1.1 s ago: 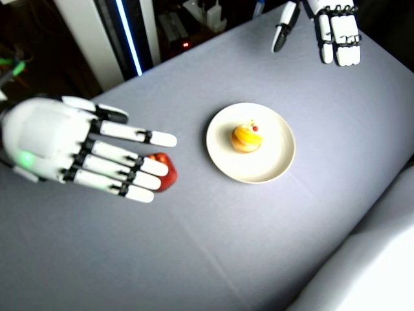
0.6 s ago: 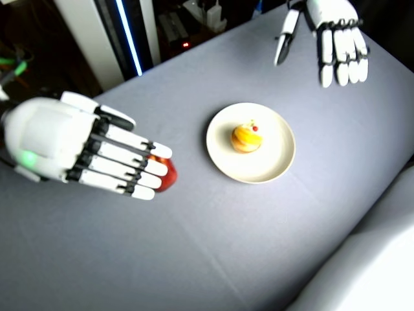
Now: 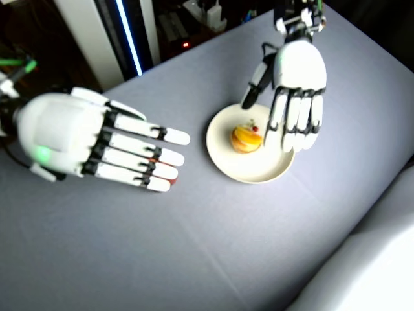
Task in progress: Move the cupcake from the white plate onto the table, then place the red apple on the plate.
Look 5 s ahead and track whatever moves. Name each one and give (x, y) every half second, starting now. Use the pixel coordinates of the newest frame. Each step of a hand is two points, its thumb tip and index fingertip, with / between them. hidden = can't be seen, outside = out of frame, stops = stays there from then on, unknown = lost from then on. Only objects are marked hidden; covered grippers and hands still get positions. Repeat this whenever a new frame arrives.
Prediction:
cupcake with orange fruit topping: (246, 137) (265, 123) (284, 108) (299, 96) stops
left robot hand: (145, 119)/(188, 139) (144, 121)/(186, 141) (143, 122)/(185, 143) (142, 124)/(184, 144) (140, 127)/(182, 147) (137, 130)/(180, 149) (143, 142)/(182, 158) (154, 159)/(188, 172) (217, 130)/(244, 128) (252, 124)/(275, 121) (259, 118)/(292, 117)
right robot hand: (245, 107)/(268, 144) (262, 100)/(282, 130) (278, 93)/(296, 117) (291, 86)/(308, 105) (288, 80)/(316, 98) (285, 74)/(323, 92) (281, 67)/(325, 81) (277, 58)/(323, 66) (276, 57)/(322, 63) (272, 54)/(321, 58) (270, 56)/(320, 61)

